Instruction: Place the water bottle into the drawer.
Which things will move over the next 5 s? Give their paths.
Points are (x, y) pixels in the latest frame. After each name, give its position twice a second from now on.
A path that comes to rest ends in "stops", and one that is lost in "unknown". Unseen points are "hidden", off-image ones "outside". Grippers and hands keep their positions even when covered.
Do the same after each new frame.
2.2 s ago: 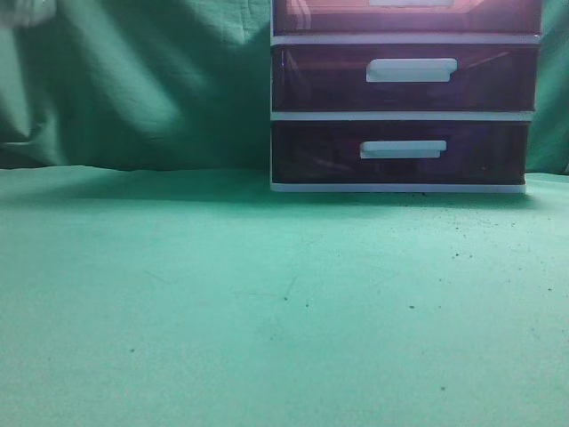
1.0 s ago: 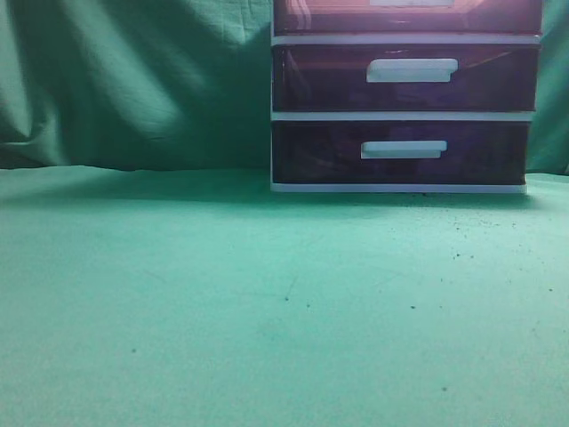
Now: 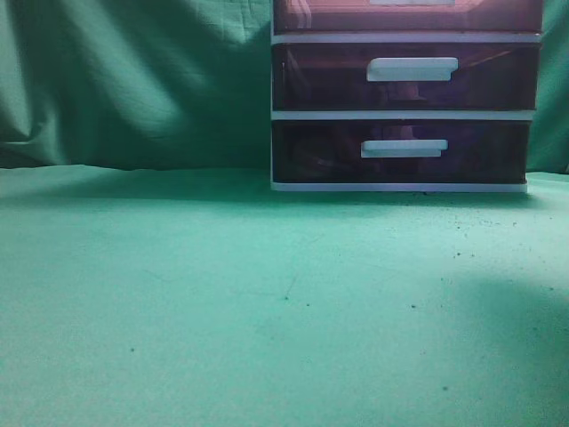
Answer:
translucent purple drawer with white handle: (407, 11) (407, 11) (407, 11) (408, 10) (414, 7) (422, 4) stops

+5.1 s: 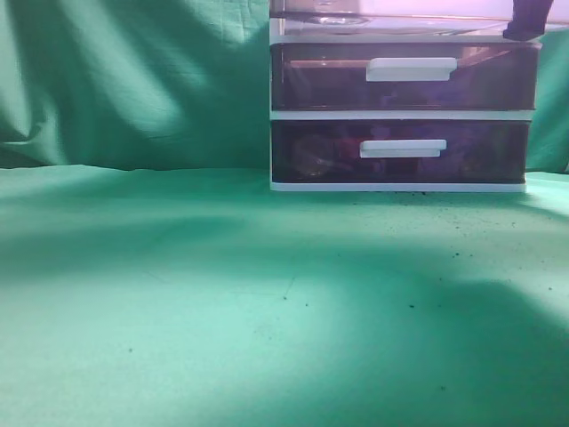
translucent purple drawer with white handle: (421, 4) (421, 4) (421, 4) (422, 5) (420, 7) (408, 11) stops
clear plastic water bottle: (325, 9) (359, 8) (446, 9) (451, 9) (437, 11) (421, 16) stops

